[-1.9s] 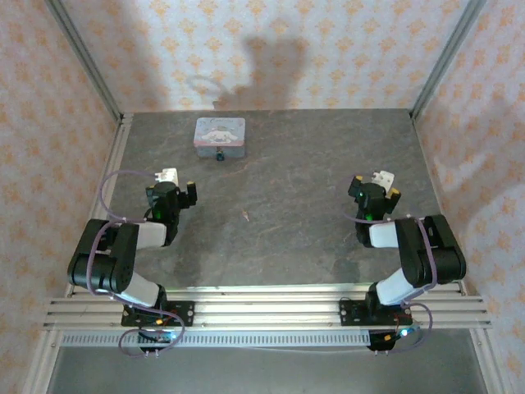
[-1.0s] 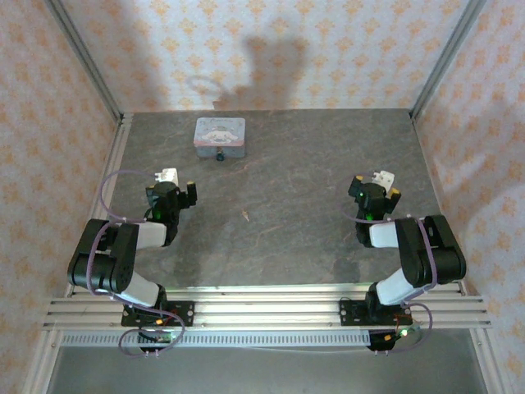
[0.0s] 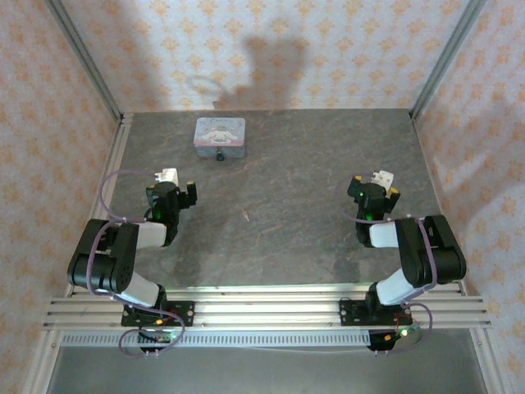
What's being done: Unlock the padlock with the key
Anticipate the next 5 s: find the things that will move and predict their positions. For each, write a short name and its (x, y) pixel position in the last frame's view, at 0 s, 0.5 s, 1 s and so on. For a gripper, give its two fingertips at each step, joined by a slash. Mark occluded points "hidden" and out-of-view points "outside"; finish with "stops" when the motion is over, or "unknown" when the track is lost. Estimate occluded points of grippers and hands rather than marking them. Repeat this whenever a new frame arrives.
light blue tin box: (220, 137) (220, 137) (220, 137) (226, 139) (256, 152) (285, 167) (295, 173) stops
small blue padlock: (220, 156) (220, 156) (220, 156) (225, 158) (253, 171) (284, 188) (294, 194) (291, 195) (291, 196) (291, 196) hidden
robot's left gripper: (159, 186)/(187, 184) (160, 153)/(190, 150) (179, 119)/(205, 111) (199, 132)/(213, 126) (240, 145)/(254, 140) (263, 165)/(282, 160) (261, 168)/(275, 164) (256, 168)/(272, 165) (224, 185)/(243, 183) (196, 227)/(215, 221) (191, 232)/(208, 225)
robot's right gripper: (362, 179)/(389, 188) (362, 147)/(390, 159) (320, 134)/(344, 145) (293, 136)/(315, 145) (308, 155)/(330, 166) (319, 168)/(340, 180) (312, 172)/(324, 179) (305, 171)/(320, 181) (309, 164)/(327, 173) (244, 197)/(257, 191) (241, 210)/(249, 204)

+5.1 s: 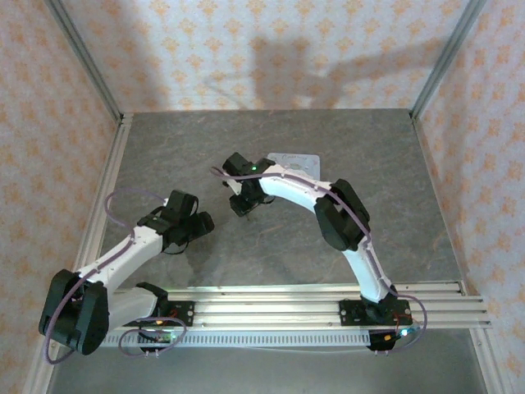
small metal key: (245, 215) (245, 215) (245, 215) (245, 215) hidden hidden (245, 209) (244, 198) stops
robot's left gripper: (191, 232)/(208, 224) (190, 234)/(208, 226) (190, 234)/(207, 226) (189, 236)/(207, 228) (189, 234)/(206, 226) (190, 234)/(207, 226) (192, 228)/(208, 220) (201, 195)/(218, 189) (234, 185)/(243, 184) (240, 185)/(245, 184) (242, 187)/(247, 186)
robot's right gripper: (240, 211)/(247, 205) (238, 215)/(246, 208) (240, 217)/(247, 211) (242, 216)/(247, 211) (247, 214)/(247, 214) (248, 214)/(248, 214) (246, 207)/(246, 207) (246, 197)/(246, 196) stops

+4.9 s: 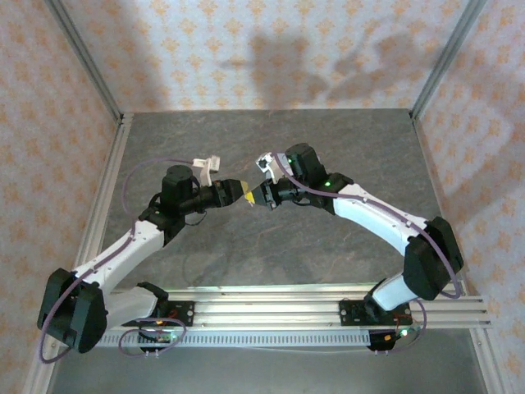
small metal key: (249, 199) (249, 198) (246, 187) (248, 176) (258, 183) (261, 184) (263, 185) stops
robot's left gripper: (241, 187)/(247, 186) (244, 187)/(246, 187) (244, 183)/(244, 183) (249, 166)/(249, 166) (263, 178)/(263, 179) (268, 179)/(268, 180) (269, 180)/(269, 180) (269, 180)/(269, 180) (270, 177)/(270, 177) (271, 175)/(271, 175) (269, 173)/(269, 173)
robot's right gripper: (249, 196)/(249, 195) (248, 195)/(248, 195) (254, 193)/(261, 188) (270, 197)/(275, 190) (269, 191)/(272, 185) (267, 192)/(268, 188) (265, 189)/(266, 188) (265, 189)/(266, 187) (265, 186)/(266, 185) (265, 187)/(267, 183) (268, 185)/(270, 181)

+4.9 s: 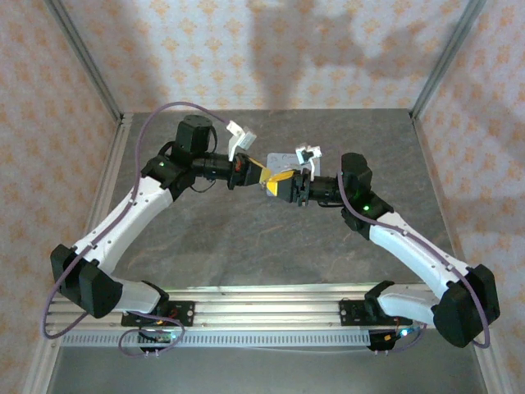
small metal key: (265, 182) (265, 180) (263, 177) (260, 175) (259, 174) (260, 172) (260, 172) (259, 172) stops
robot's left gripper: (269, 173)/(269, 173) (270, 170)/(270, 170) (271, 171)/(271, 171) (258, 166)/(263, 171) (247, 166)/(250, 168) (257, 171)/(259, 172) (257, 170)/(258, 171) (255, 168)/(256, 170) (256, 168)/(256, 168) (256, 170)/(256, 170) (255, 172)/(255, 172)
robot's right gripper: (268, 185)/(270, 182) (265, 187)/(267, 183) (264, 183)/(265, 183) (262, 179)/(262, 179) (259, 175)/(259, 175) (259, 174)/(259, 174) (259, 173)/(259, 173) (258, 175)/(258, 175) (258, 176)/(258, 176) stops

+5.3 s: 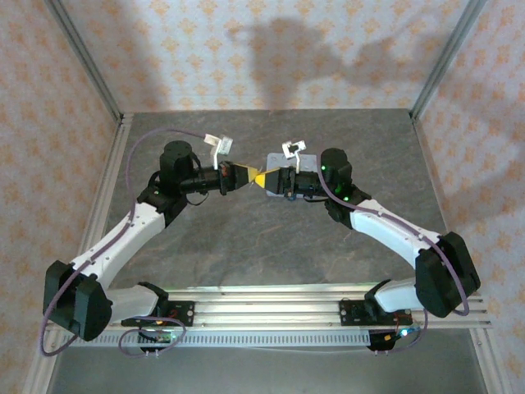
small metal key: (256, 176) (259, 175) (262, 181) (263, 181) (263, 181) (265, 181) (266, 180) (267, 178) stops
robot's left gripper: (257, 172)/(257, 172) (256, 171)/(257, 171) (261, 178)/(261, 178) (261, 179)/(261, 179) (261, 178)/(261, 178) (256, 175)/(259, 177) (259, 179)/(263, 179) (261, 176)/(265, 177) (258, 175)/(263, 175) (263, 174)/(266, 174) (265, 174)/(269, 174)
robot's right gripper: (256, 179)/(257, 178) (265, 175)/(268, 173) (265, 167)/(269, 166) (263, 172)/(266, 171) (262, 174)/(264, 174) (266, 174)/(266, 174) (265, 174)/(265, 174) (266, 171)/(266, 171) (267, 170)/(267, 170) (270, 169)/(271, 169) (270, 166)/(271, 166)

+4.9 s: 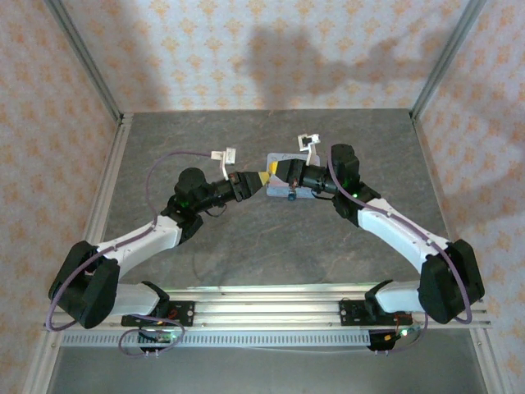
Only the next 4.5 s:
small metal key: (270, 176) (270, 174) (270, 174) (270, 174) (270, 173) (268, 174) (258, 183) (253, 200) (252, 205) (250, 209)
robot's left gripper: (265, 175)/(268, 175) (267, 173)/(269, 173) (268, 173)/(268, 173) (267, 173)/(269, 173) (268, 172)/(269, 172) (267, 171)/(267, 171) (254, 183)/(254, 183) (250, 201)/(250, 201) (246, 211)/(246, 211) (247, 209)/(247, 209)
robot's right gripper: (270, 166)/(271, 166) (270, 165)/(271, 165) (271, 165)/(271, 165) (270, 164)/(271, 164) (271, 162)/(271, 162) (270, 163)/(273, 164) (285, 166)/(298, 169) (289, 190)/(306, 195) (286, 191)/(299, 193) (288, 193)/(300, 194)

